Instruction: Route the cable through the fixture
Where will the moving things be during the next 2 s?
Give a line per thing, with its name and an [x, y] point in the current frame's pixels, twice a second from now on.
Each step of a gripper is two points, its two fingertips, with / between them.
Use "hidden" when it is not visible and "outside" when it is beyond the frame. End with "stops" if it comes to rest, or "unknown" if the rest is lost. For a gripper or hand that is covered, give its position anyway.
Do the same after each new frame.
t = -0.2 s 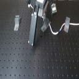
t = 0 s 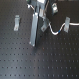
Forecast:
white cable: [53, 32] [52, 29] [51, 28] stops
robot gripper: [44, 21]/[46, 19] [44, 18]/[45, 16] [44, 16]/[45, 13] [44, 16]/[45, 14] [44, 16]/[45, 14]

